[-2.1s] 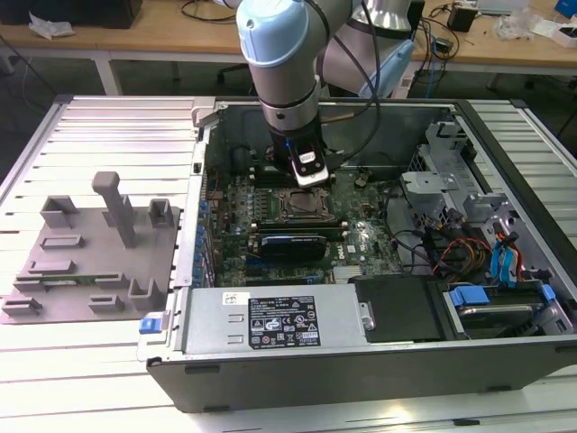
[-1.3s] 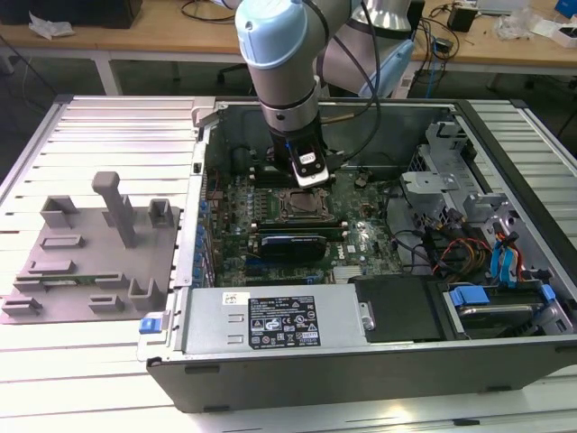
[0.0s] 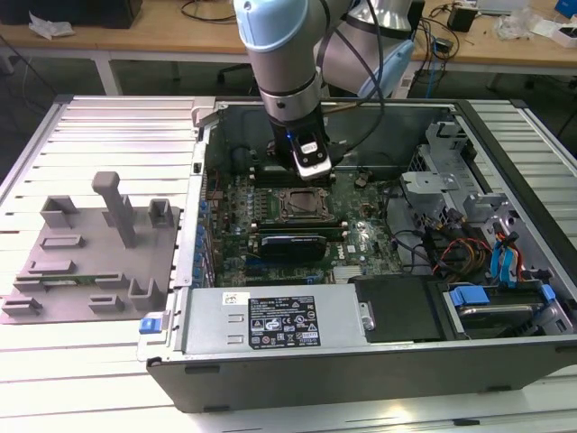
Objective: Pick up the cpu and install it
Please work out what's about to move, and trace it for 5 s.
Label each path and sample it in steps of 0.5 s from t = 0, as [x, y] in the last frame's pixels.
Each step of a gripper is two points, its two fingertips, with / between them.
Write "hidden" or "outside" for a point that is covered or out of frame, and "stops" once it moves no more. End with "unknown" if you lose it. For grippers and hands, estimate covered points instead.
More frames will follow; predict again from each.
gripper: [312, 185]/[311, 185] [313, 194]/[313, 194] [311, 195]/[311, 195] [300, 197]/[300, 197] [300, 195]/[299, 195] [301, 187]/[301, 187] [303, 188]/[303, 188] [304, 189]/[304, 189] [304, 191]/[304, 191] [305, 195]/[304, 195] [306, 198]/[306, 198]

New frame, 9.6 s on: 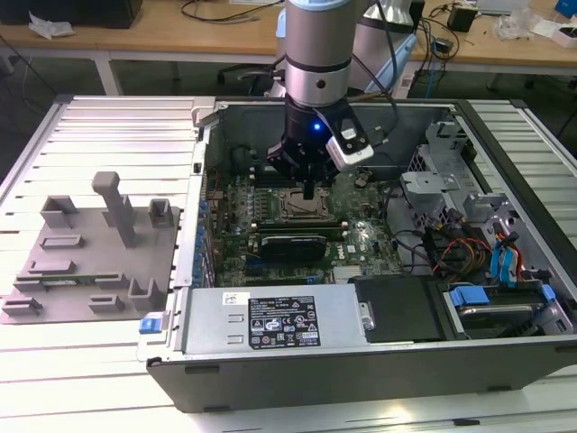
gripper: [308, 197]/[307, 197] [308, 201]/[308, 201] [309, 205]/[308, 205] [309, 207]/[309, 207] [309, 208]/[309, 208] [308, 209]/[308, 209] [299, 215]/[298, 215] stops

